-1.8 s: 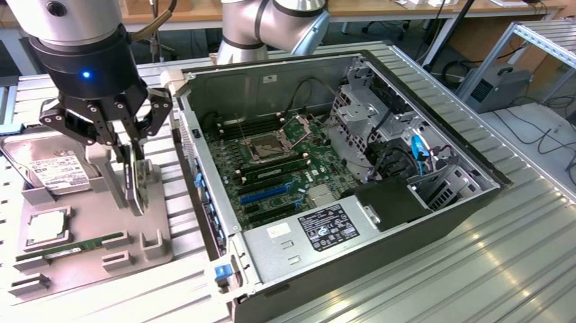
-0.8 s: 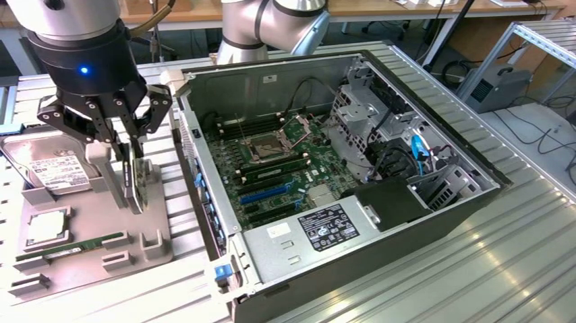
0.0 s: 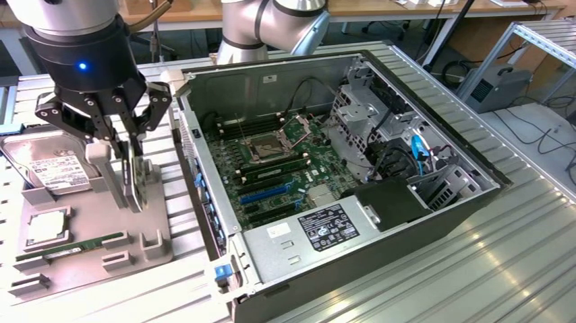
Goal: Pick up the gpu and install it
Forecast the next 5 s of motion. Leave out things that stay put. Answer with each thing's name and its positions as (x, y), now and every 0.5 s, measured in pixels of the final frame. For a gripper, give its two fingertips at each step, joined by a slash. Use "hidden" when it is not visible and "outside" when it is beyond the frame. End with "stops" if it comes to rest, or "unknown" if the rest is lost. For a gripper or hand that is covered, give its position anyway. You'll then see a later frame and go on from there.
graphics card: (134, 171) (133, 170) (133, 169) (132, 167) (132, 166) (131, 165) (131, 163) (131, 162) (130, 160) stops
gripper: (137, 151)/(123, 153) (137, 149)/(123, 152) (136, 148)/(122, 150) (136, 146)/(121, 149) (135, 145)/(121, 147) (135, 144)/(120, 146) (134, 142)/(120, 144) (134, 141)/(119, 143) stops

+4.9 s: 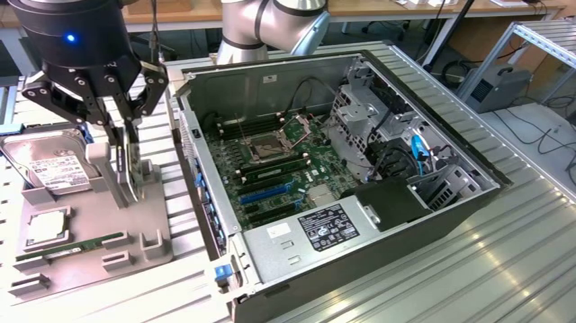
graphics card: (129, 158) (128, 157) (128, 156) (127, 154) (126, 153) (126, 151) (125, 149) (124, 148) (124, 145) (123, 143) (122, 140)
gripper: (133, 137)/(118, 140) (132, 136)/(117, 138) (132, 134)/(117, 137) (131, 133)/(116, 135) (131, 131)/(115, 133) (130, 130)/(115, 132) (130, 128)/(114, 131) (129, 127)/(114, 129) (128, 124)/(113, 127) (127, 121)/(111, 123) (126, 119)/(111, 121)

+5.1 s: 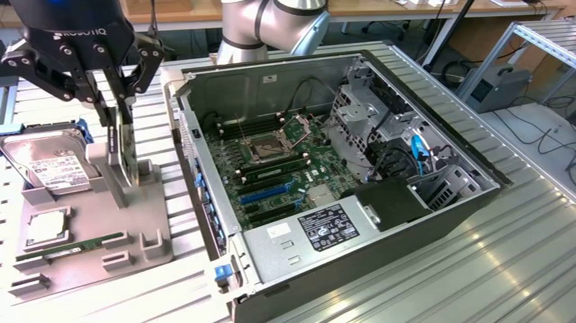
graphics card: (121, 140) (121, 138) (120, 136) (119, 134) (118, 132) (117, 130) (116, 128) (115, 126) (115, 124) stops
gripper: (126, 119)/(110, 121) (126, 117)/(110, 119) (125, 114)/(109, 117) (124, 112)/(108, 114) (123, 110)/(107, 112) (122, 108)/(106, 110) (122, 106)/(105, 108) (121, 103)/(104, 105) (120, 101)/(103, 103) (119, 98)/(102, 100) (118, 96)/(101, 98)

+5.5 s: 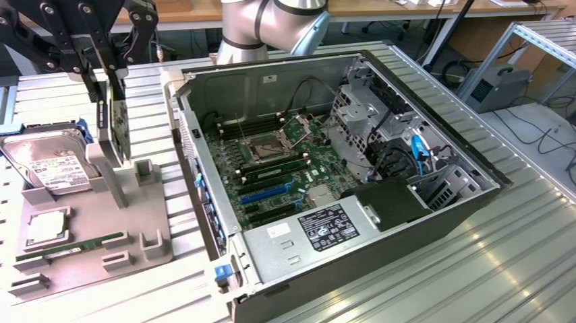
graphics card: (112, 118) (115, 117) (117, 117) (120, 117) (123, 116) (127, 115) (131, 114) (134, 113) (138, 113) (141, 112) (145, 111)
gripper: (118, 94)/(101, 96) (118, 94)/(101, 96) (121, 95)/(104, 97) (125, 94)/(108, 96) (129, 94)/(112, 96) (132, 93)/(115, 95) (136, 93)/(119, 95) (138, 93)/(122, 94) (142, 92)/(125, 94) (145, 92)/(129, 93) (149, 91)/(132, 93)

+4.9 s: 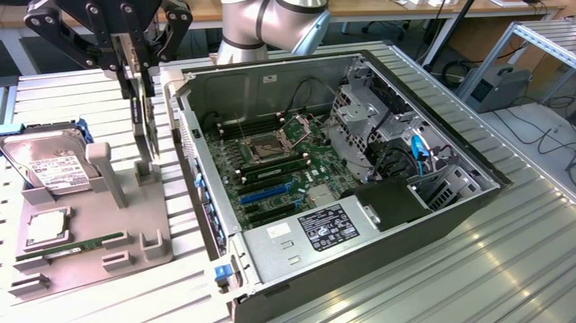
graphics card: (144, 111) (147, 110) (151, 110) (154, 109) (158, 108) (162, 107) (167, 107) (170, 106) (172, 106) stops
gripper: (148, 91)/(132, 93) (151, 91)/(135, 93) (154, 90)/(138, 92) (157, 90)/(141, 92) (162, 89)/(146, 91) (166, 89)/(150, 91) (169, 88)/(154, 90) (173, 88)/(157, 90) (175, 88)/(160, 89) stops

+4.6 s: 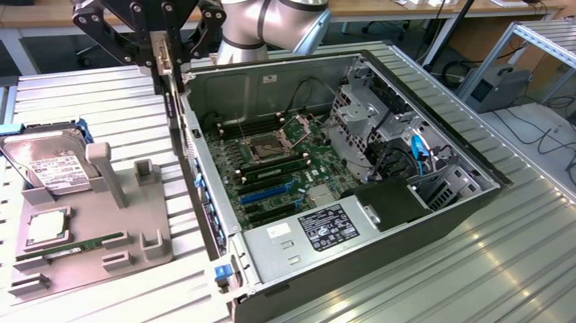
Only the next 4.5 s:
gripper: (178, 87)/(162, 89) (179, 87)/(163, 89) (180, 87)/(165, 89) (181, 87)/(166, 88) (182, 87)/(167, 88) (184, 86)/(168, 88) (185, 86)/(170, 88) (186, 86)/(171, 88) stops

